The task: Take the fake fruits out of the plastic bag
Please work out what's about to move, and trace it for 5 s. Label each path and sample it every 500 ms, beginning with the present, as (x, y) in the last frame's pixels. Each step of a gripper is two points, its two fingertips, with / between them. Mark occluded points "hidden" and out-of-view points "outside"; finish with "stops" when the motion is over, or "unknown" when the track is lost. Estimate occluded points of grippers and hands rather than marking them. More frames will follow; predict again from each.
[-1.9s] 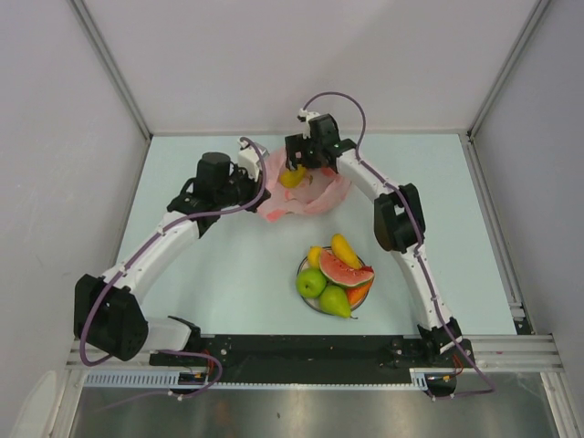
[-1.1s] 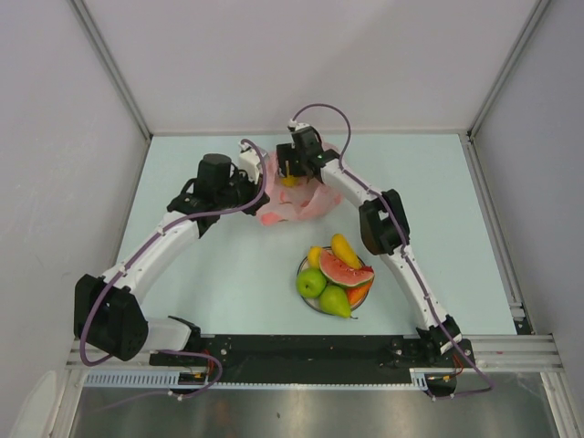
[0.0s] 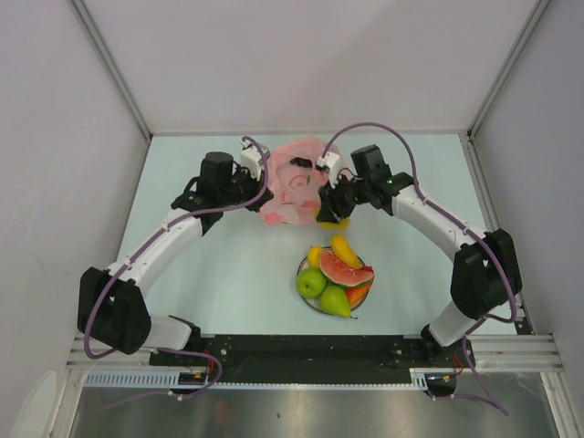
yellow starfruit: (332, 220) (345, 251) (347, 257) (347, 259) (342, 259) stops
watermelon slice: (345, 271) (345, 272) (347, 274) (348, 276) (349, 276) (352, 276) (357, 269) (394, 260) (407, 256) (385, 251) (352, 246)
robot's right gripper: (318, 218)/(324, 209) (331, 250)/(336, 240) (333, 258)/(337, 249) (331, 258)/(336, 250) (324, 256)/(328, 248) (320, 260)/(330, 244) (322, 254)/(334, 236) (342, 238)/(358, 221) (377, 243)/(400, 235) (401, 250)/(405, 248) (366, 246)/(367, 245)

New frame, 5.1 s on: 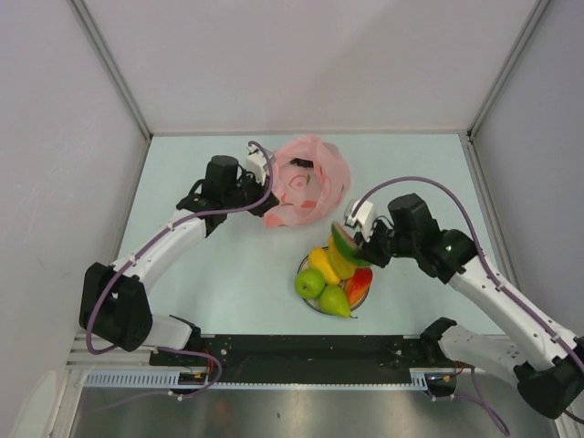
watermelon slice: (349, 245) (336, 274) (333, 277) (336, 281) stops
bunch of dark grapes: (302, 162) (307, 163) (310, 164) (311, 164) (310, 166) (308, 168) (306, 174) (307, 175) (309, 171) (306, 174) (303, 176)
robot's left gripper: (278, 201)/(278, 201) (275, 205)/(275, 205) (267, 212)/(267, 212) (267, 212)/(267, 212) (266, 214)/(266, 214) (266, 189)/(266, 189) (262, 197)/(262, 197) (268, 196)/(268, 196) (290, 187)/(290, 187) (286, 173)/(286, 173) (281, 205)/(281, 205)
robot's right gripper: (355, 253)/(356, 251) (337, 275)/(338, 274) (329, 277)/(331, 275) (326, 279)/(335, 269) (311, 209)/(331, 194) (293, 177)/(308, 171) (319, 184)/(338, 179) (315, 160)/(329, 156) (323, 160)/(332, 158) (308, 167)/(317, 166) (297, 159)/(315, 159)

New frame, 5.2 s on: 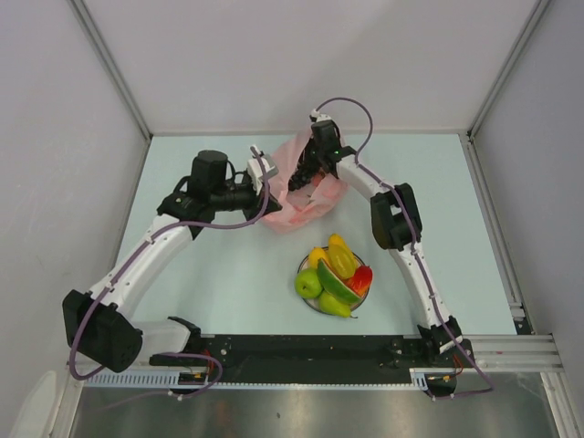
pink plastic bag: (305, 185) (306, 184) (305, 182) (302, 178) (299, 172) (297, 173) (297, 180) (296, 183) stops
bunch of dark grapes: (302, 176) (305, 173) (306, 171) (304, 171) (312, 169) (335, 200) (370, 257) (372, 267) (362, 264) (354, 267) (347, 273)
robot's left gripper: (282, 207)/(282, 207) (284, 210)/(284, 210) (283, 203)/(283, 203) (275, 180)/(275, 180) (260, 182)/(260, 182) (250, 183)/(250, 183) (249, 191)/(249, 191) (248, 199)/(248, 199) (247, 201)/(247, 201) (248, 207)/(248, 207) (248, 210)/(248, 210)
robot's right gripper: (297, 159)/(313, 160) (303, 159)/(312, 160) (307, 161)/(307, 161) (295, 164)/(295, 164) (308, 127)/(308, 127) (320, 195)/(320, 195) (353, 248)/(353, 248) (355, 254)/(355, 254) (342, 252)/(342, 252) (333, 261)/(333, 261) (325, 260)/(327, 255)

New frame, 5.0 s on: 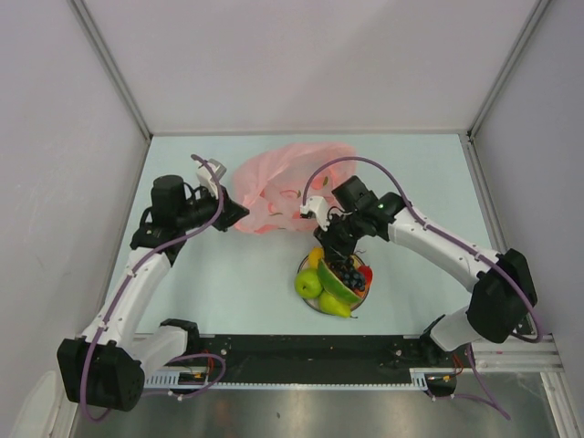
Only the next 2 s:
pink plastic bag: (294, 187) (293, 185) (288, 181) (262, 178) (215, 187)
robot's left gripper: (248, 210)/(248, 210) (248, 212)/(248, 212) (242, 187)/(242, 187) (183, 148)/(183, 148) (155, 153)/(192, 158)
robot's right gripper: (326, 260)/(327, 256) (311, 261)/(324, 238) (331, 197)/(355, 182) (364, 186)/(391, 181) (388, 188)/(421, 186)

